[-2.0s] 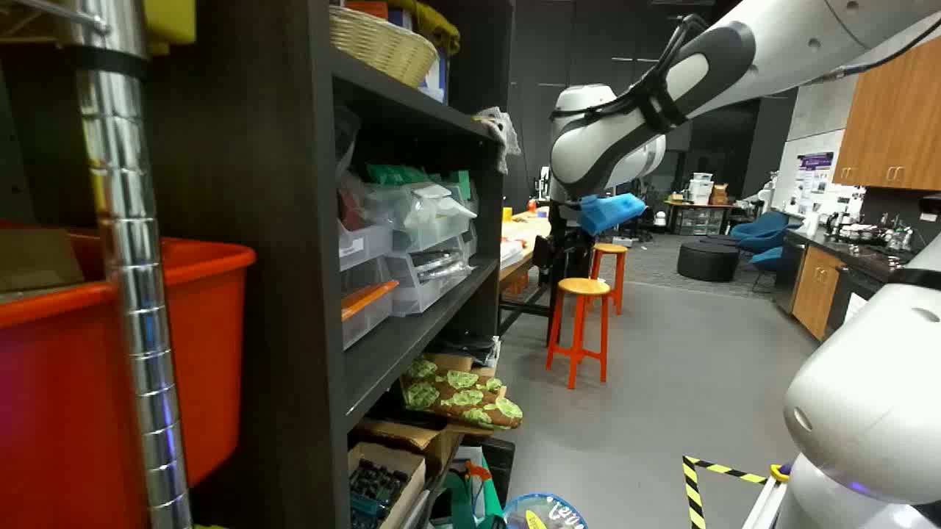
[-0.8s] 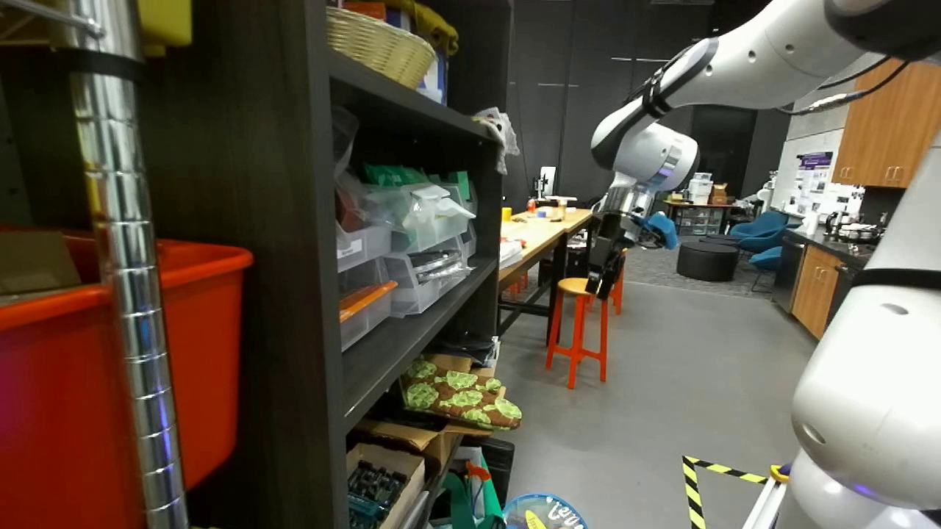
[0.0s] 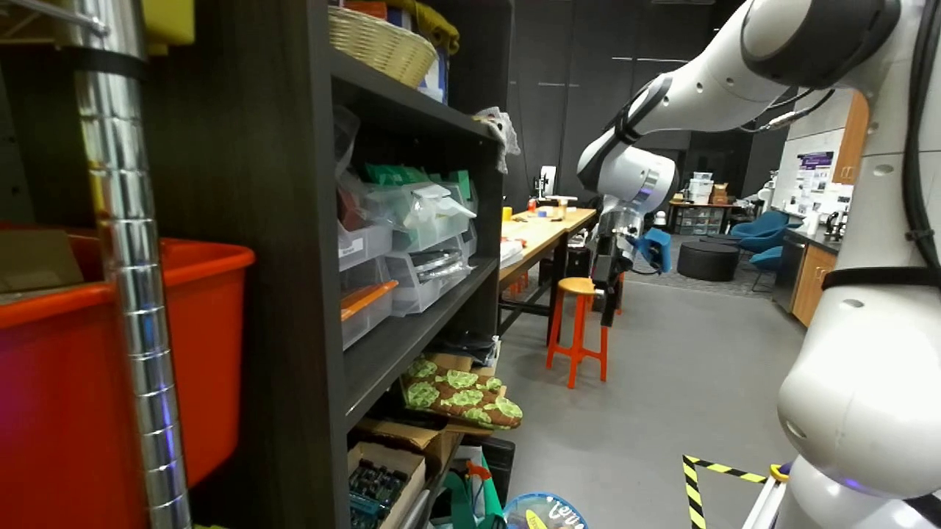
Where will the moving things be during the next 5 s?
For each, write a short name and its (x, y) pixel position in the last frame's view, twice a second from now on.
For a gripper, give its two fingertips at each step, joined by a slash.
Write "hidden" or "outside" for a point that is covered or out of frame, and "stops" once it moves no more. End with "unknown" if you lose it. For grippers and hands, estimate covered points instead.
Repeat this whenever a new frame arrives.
gripper: (605, 328)/(598, 315) (663, 377)/(666, 354) (622, 378)/(630, 349) (594, 365)/(602, 336) (581, 364)/(593, 335) (543, 360)/(563, 335) (522, 341)/(550, 320) (500, 340)/(527, 321) (487, 360)/(502, 339) (486, 361)/(499, 339) (495, 371)/(505, 344)

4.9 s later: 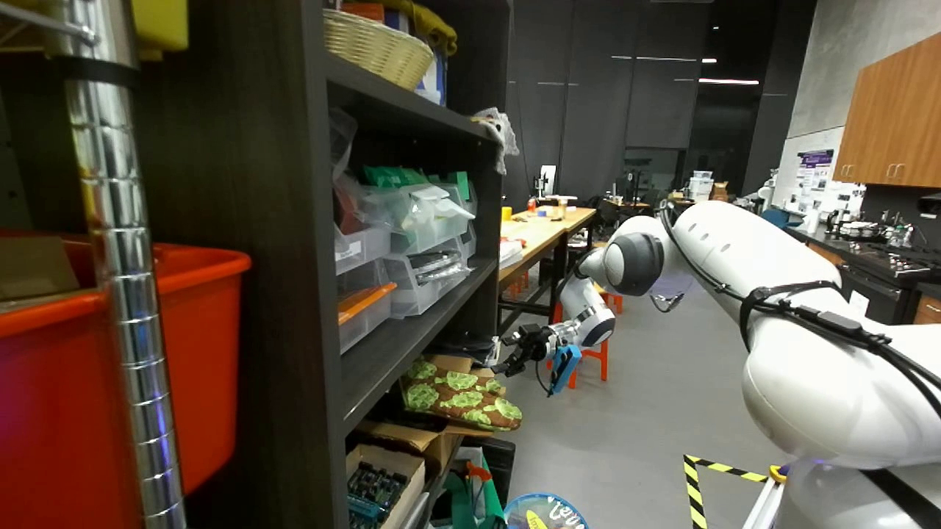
gripper: (492, 369)/(502, 343) (503, 375)/(511, 347) (509, 388)/(515, 358) (506, 393)/(511, 362) (503, 396)/(508, 365) (496, 402)/(501, 370) (495, 405)/(500, 374) (488, 416)/(492, 385) (485, 420)/(490, 393) (488, 407)/(490, 400) (487, 402)/(487, 402)

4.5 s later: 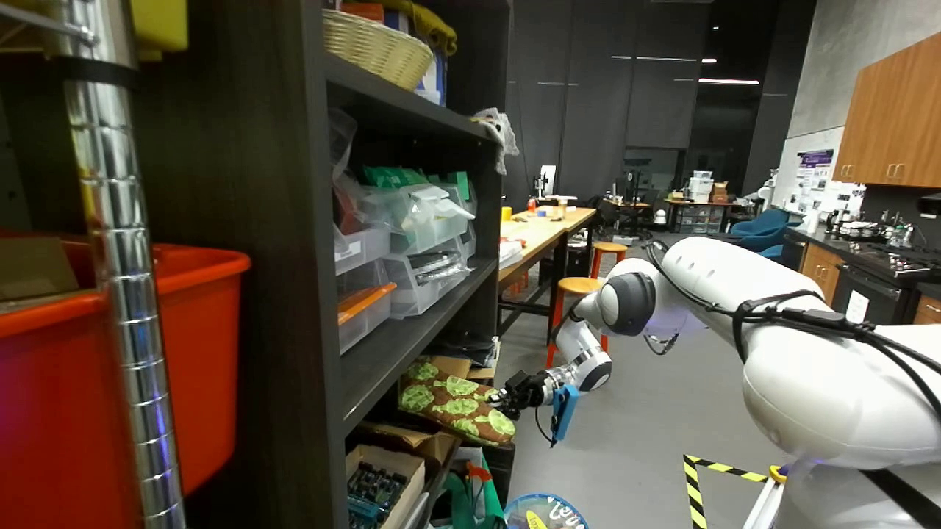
green and brown patterned oven mitt: (454, 403) (453, 404) (452, 406) (451, 407) (447, 410) (438, 415) (435, 417) (435, 420) (438, 425) stops
gripper: (488, 408)/(490, 400) (487, 402)/(487, 402) (485, 409)/(489, 398) (484, 419)/(493, 391) (482, 419)/(493, 388) (472, 427)/(486, 396) (473, 425)/(487, 395) (467, 448)/(476, 418) (460, 464)/(468, 436) (459, 467)/(466, 440) (450, 482)/(454, 456)

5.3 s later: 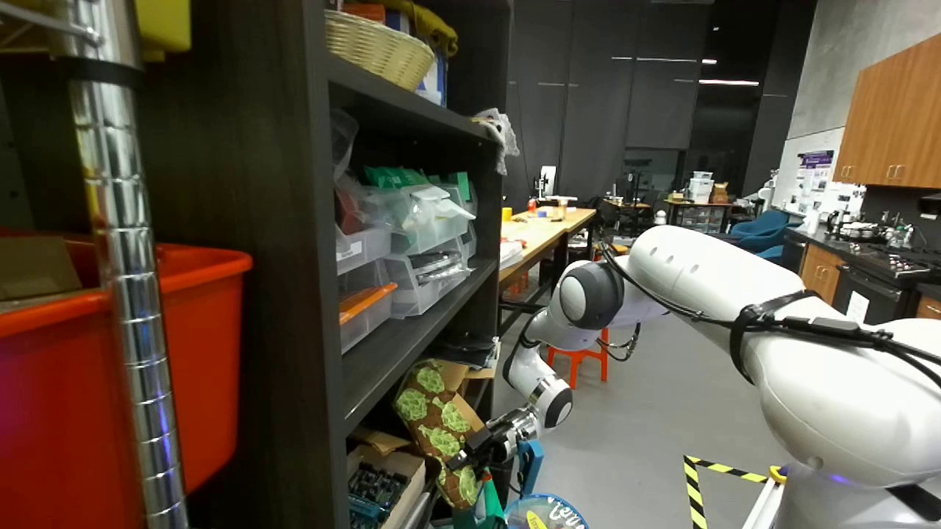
green and brown patterned oven mitt: (438, 429) (458, 416) (479, 403) (491, 399) (493, 402) (497, 404) (506, 402) (517, 391) (532, 372) (547, 353) (555, 339)
gripper: (445, 485)/(448, 467) (455, 473)/(456, 468) (488, 441)/(490, 437) (507, 428)/(509, 423) (508, 432)/(513, 418) (519, 435)/(529, 409) (534, 423)/(538, 414) (543, 410)/(545, 405) (555, 390)/(558, 386) (571, 370)/(575, 367) (579, 360)/(584, 358)

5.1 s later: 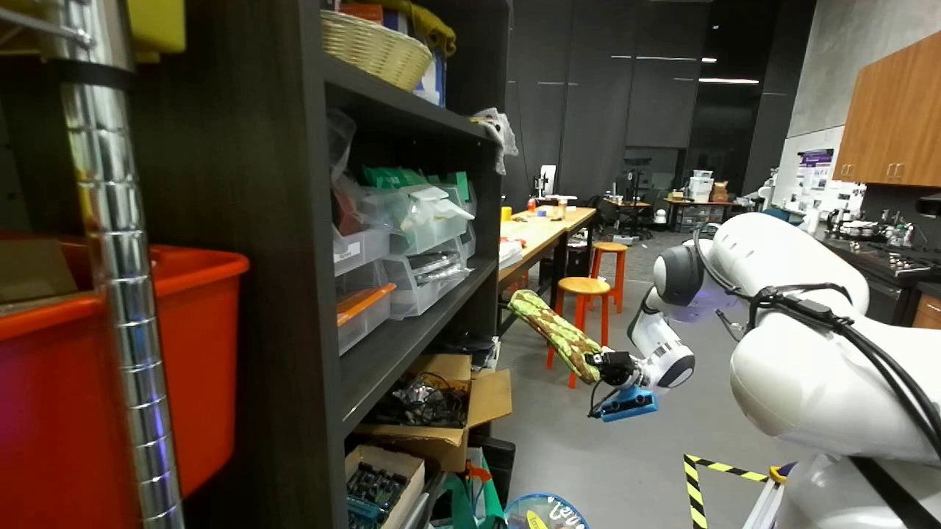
green and brown patterned oven mitt: (557, 335) (564, 335) (571, 335) (580, 331) (600, 331) (601, 329) (594, 321) (586, 313) (579, 305) (578, 301) (571, 304)
gripper: (580, 360)/(585, 358) (588, 361)/(594, 361) (596, 371)/(603, 371) (606, 369)/(612, 368) (634, 370)/(640, 368) (637, 366)/(643, 363) (609, 357)/(614, 355) (601, 352)/(606, 349) (610, 336)/(617, 332) (615, 335)/(623, 333) (605, 345)/(613, 344)

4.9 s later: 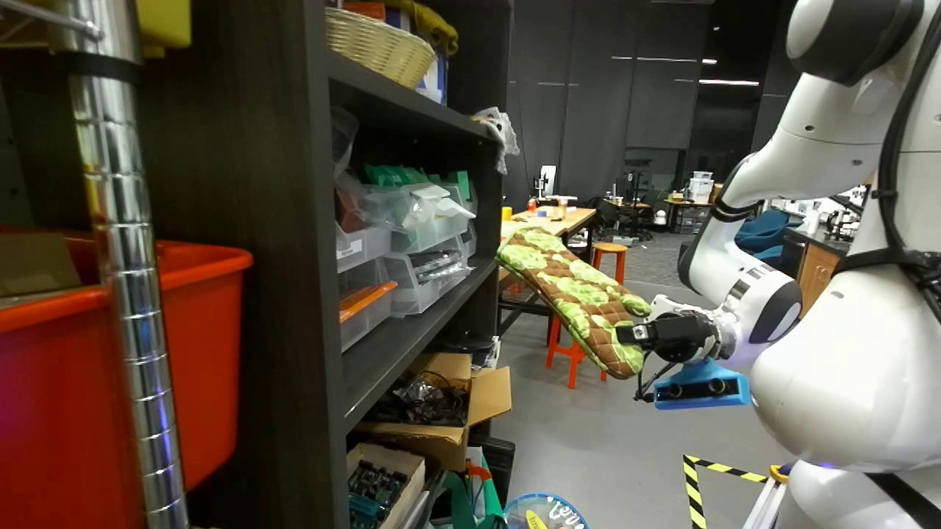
green and brown patterned oven mitt: (576, 298) (556, 320) (535, 342) (525, 361) (532, 363) (540, 335) (547, 307) (551, 287) (540, 297) (527, 309) (496, 361)
gripper: (607, 338)/(615, 336) (595, 371)/(603, 371) (563, 390)/(569, 390) (548, 402)/(552, 401) (559, 387)/(563, 384) (567, 363)/(570, 358) (570, 334)/(574, 328) (584, 293)/(589, 287) (579, 295)/(585, 289) (557, 328)/(562, 323) (525, 392)/(529, 387)

